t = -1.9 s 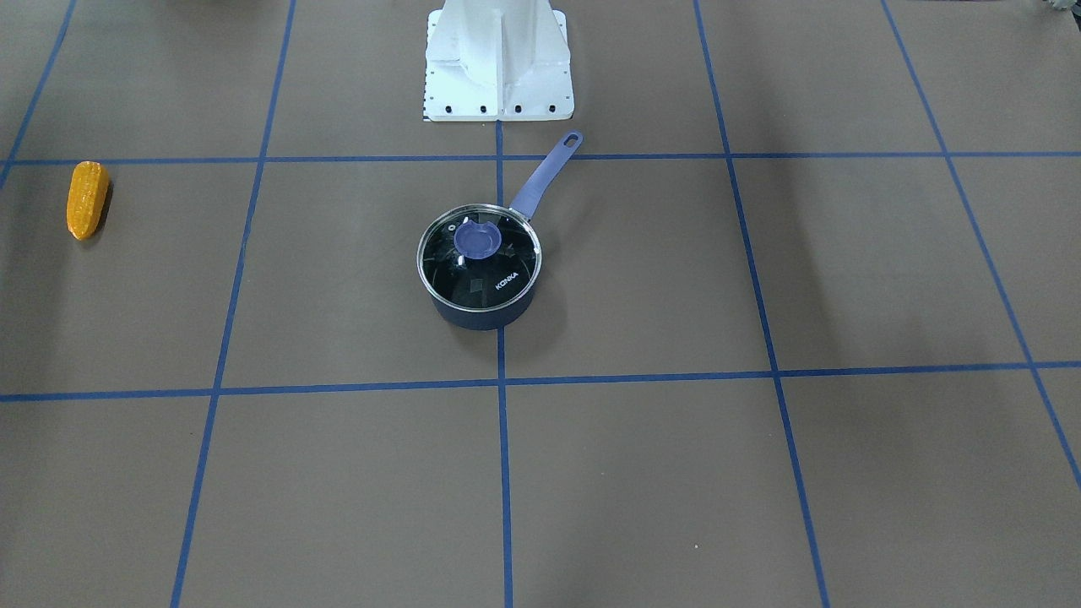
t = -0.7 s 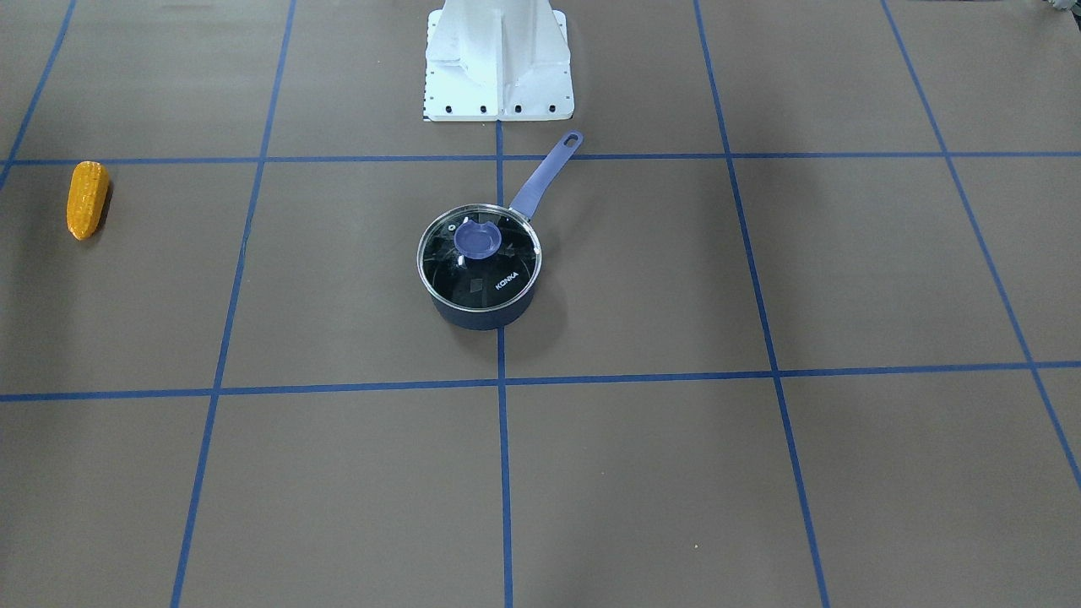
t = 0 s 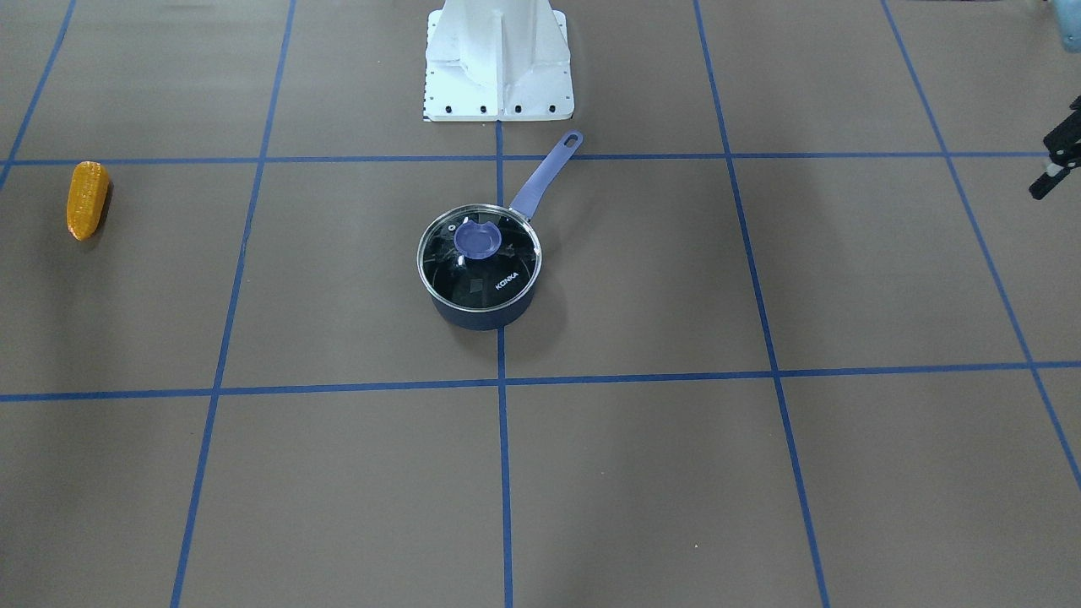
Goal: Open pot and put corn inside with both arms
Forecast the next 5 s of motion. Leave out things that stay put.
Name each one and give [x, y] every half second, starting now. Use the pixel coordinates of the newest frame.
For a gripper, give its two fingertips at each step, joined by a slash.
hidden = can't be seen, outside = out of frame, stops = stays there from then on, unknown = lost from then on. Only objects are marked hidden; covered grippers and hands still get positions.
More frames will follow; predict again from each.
glass lid with blue knob: [480, 255] [480, 255] [480, 255] [480, 255] [480, 255] [481, 255] [521, 244] [561, 233] [661, 237] [773, 245] [886, 252]
robot's left gripper: outside/[1038, 196] [890, 261]/[821, 242] [688, 243]/[619, 229] [549, 223]/[481, 217] [512, 242]/[446, 240] [507, 254]/[447, 252] [498, 250]/[452, 247] [565, 225]/[516, 218] [755, 249]/[705, 234] [907, 250]/[861, 228] [939, 253]/[899, 232]

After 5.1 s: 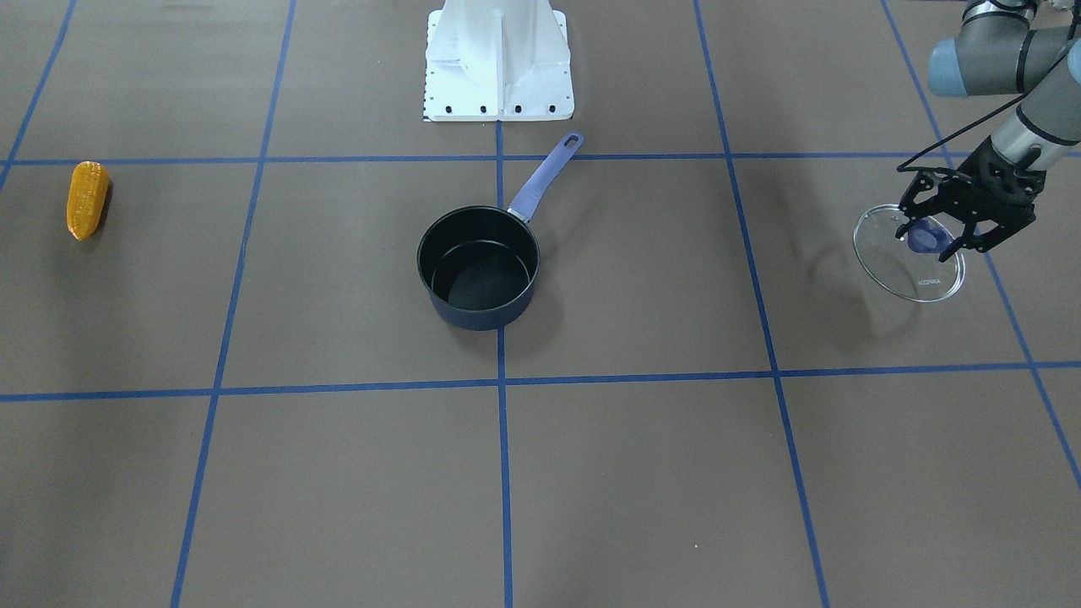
yellow corn cob: [86, 199] [86, 199] [86, 199] [86, 199] [86, 199] [86, 199] [87, 200] [87, 200] [100, 212] [146, 253] [228, 275]
robot's left gripper: [939, 258]/[900, 237] [933, 269]/[896, 249] [942, 271]/[889, 243] [1043, 264]/[980, 239] outside outside outside outside outside outside outside
robot's right gripper: outside outside outside outside [39, 250]/outside [88, 212]/[19, 215] [94, 208]/[29, 209] [107, 213]/[56, 216] [122, 216]/[96, 219] [149, 247]/[123, 252] [237, 289]/[208, 294]

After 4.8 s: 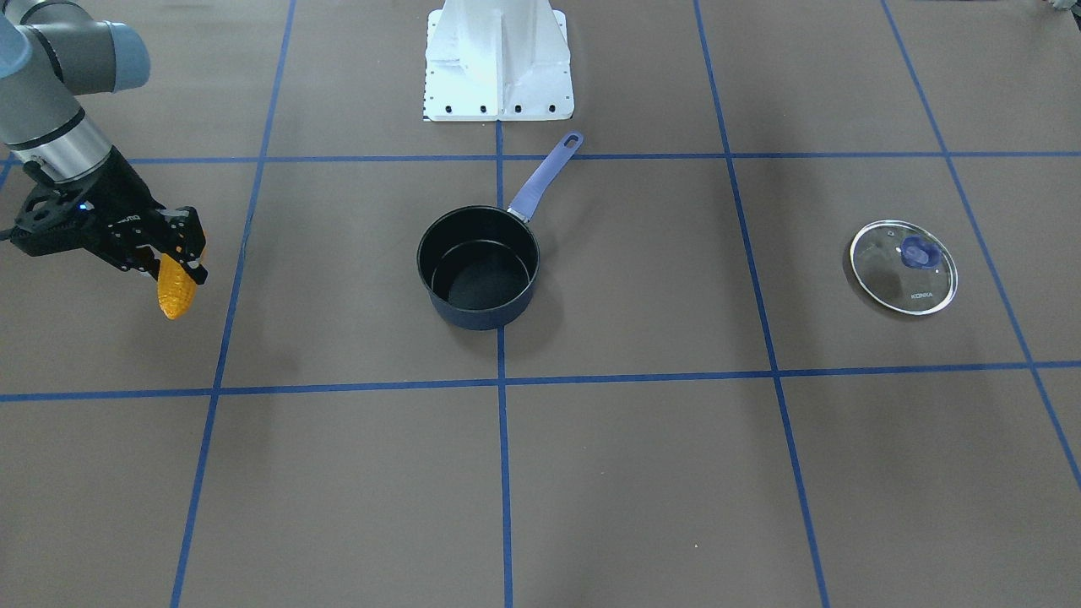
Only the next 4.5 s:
yellow corn cob: [176, 280] [327, 264] [432, 263] [482, 267] [486, 274] stops
robot's right gripper: [198, 284]/[171, 289] [344, 278]/[313, 281] [473, 274]/[441, 274] [501, 270]/[433, 269] [355, 337]/[275, 339] [60, 386]/outside outside outside outside outside

